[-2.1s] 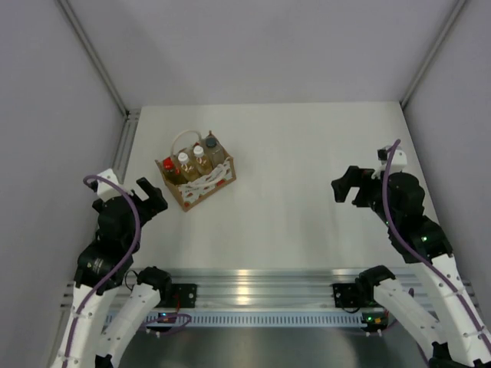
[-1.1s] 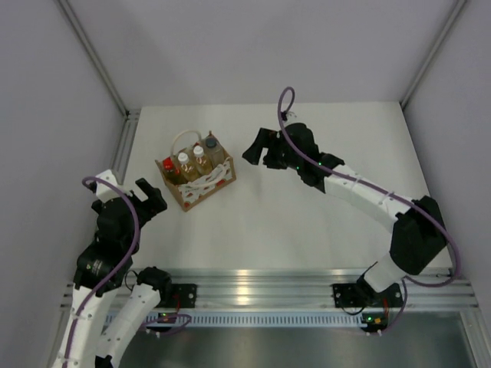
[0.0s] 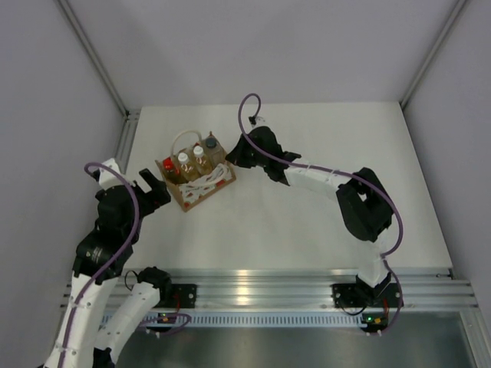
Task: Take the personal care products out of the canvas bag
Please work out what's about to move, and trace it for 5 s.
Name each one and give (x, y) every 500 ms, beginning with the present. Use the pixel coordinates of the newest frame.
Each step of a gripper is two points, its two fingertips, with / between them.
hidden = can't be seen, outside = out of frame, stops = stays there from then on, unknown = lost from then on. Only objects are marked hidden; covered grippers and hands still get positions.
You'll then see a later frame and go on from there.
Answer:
robot's left gripper: (137, 195)/(165, 182) (153, 172)/(179, 160) (158, 166)/(175, 158) (162, 175)/(178, 168) (163, 176)/(179, 168) (165, 172)/(177, 167) (163, 165)/(174, 160) (164, 166)/(173, 163) (165, 166)/(174, 163) (162, 155)/(171, 152) (151, 142)/(161, 139)

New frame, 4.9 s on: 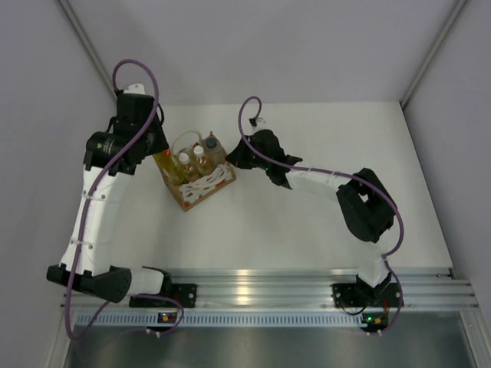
yellow bottle with red cap: (169, 166) (178, 173) (184, 212) (192, 222) (203, 223) stops
robot's left gripper: (152, 144)/(162, 141) (153, 154)/(164, 151) (162, 189)/(172, 187) (174, 208)/(183, 206) (191, 204)/(201, 203) (186, 196)/(211, 193) (156, 159)/(186, 146) (166, 156)/(188, 145) (175, 162)/(191, 155) (178, 161)/(187, 157) (179, 161)/(187, 157)

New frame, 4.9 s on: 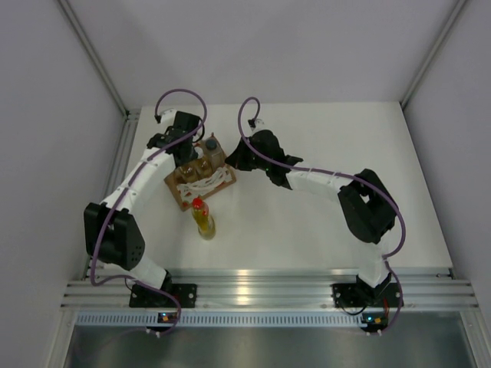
amber bottle with white cap: (189, 169) (186, 169) (183, 164) (189, 162) (202, 166) (229, 193) (243, 215) (272, 229) (283, 236) (289, 238) (290, 238)
robot's left gripper: (178, 160)/(187, 157) (179, 159)/(188, 156) (172, 147)/(182, 144) (169, 139)/(180, 137) (184, 145)/(193, 143) (215, 167)/(225, 169) (239, 195)/(249, 200) (272, 210)/(282, 214) (281, 218)/(291, 222) (287, 222)/(297, 226) (285, 220)/(306, 229)

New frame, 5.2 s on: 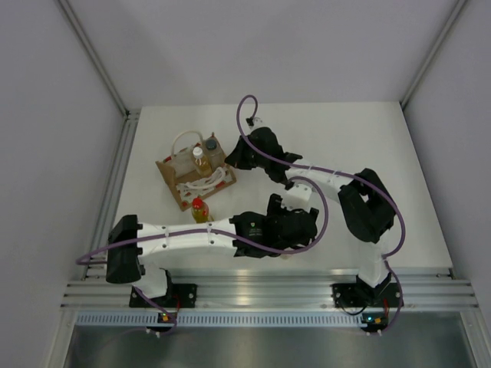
amber bottle with white cap: (203, 163) (203, 163) hidden (203, 163) (203, 163) (202, 163) (200, 163) (198, 160) (193, 155) (195, 164) (213, 182)
robot's left gripper: (284, 217)/(307, 226) (241, 187)/(273, 191) (182, 165)/(209, 152) (188, 160)/(208, 151) (187, 154)/(202, 148) (191, 154)/(201, 151) (193, 154)/(201, 152) (190, 148)/(199, 146) (175, 133)/(185, 131) (174, 135)/(185, 133) (190, 155)/(200, 154)

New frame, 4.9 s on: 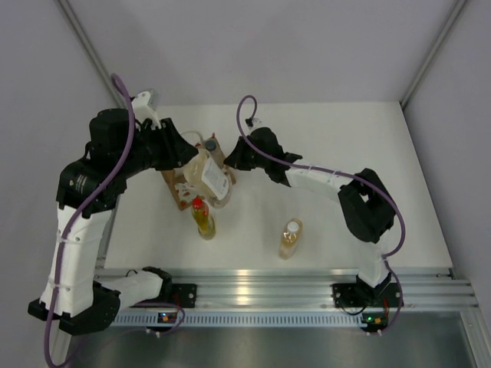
amber bottle with white cap: (208, 178) (244, 211) (255, 224) (257, 232) stops
robot's left gripper: (188, 151)/(197, 150) (233, 185)/(243, 189) (256, 204)/(266, 209) (253, 216)/(263, 219) (253, 217)/(263, 219) (243, 206)/(269, 210) (195, 166)/(219, 159) (199, 155)/(218, 149) (199, 152)/(215, 147) (203, 152)/(216, 148) (203, 152)/(216, 147)

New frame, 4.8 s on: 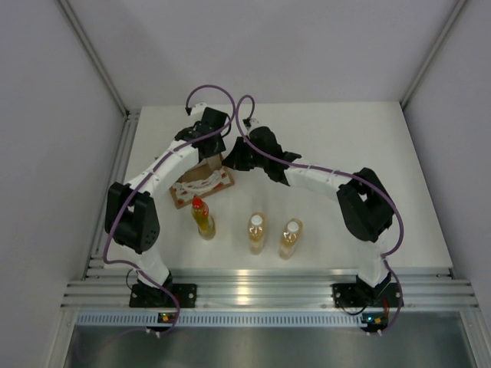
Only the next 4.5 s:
clear bottle with dark cap: (214, 155) (214, 155) (212, 157) (209, 156) (207, 151) (207, 141) (212, 139) (221, 149) (228, 172) (230, 188)
robot's left gripper: (203, 152)/(216, 147) (203, 151)/(216, 147) (203, 151)/(216, 148) (200, 150)/(214, 147) (196, 139)/(211, 136) (190, 126)/(206, 123) (190, 126)/(205, 124) (199, 133)/(214, 133) (227, 164)/(242, 168) (222, 173)/(238, 177)
robot's right gripper: (223, 163)/(223, 163) (223, 163)/(223, 163) (223, 163)/(223, 163) (222, 163)/(222, 163) (223, 162)/(223, 162) (220, 161)/(225, 162) (215, 155)/(225, 157) (241, 129)/(256, 134) (300, 135)/(320, 141) (306, 160)/(327, 162)

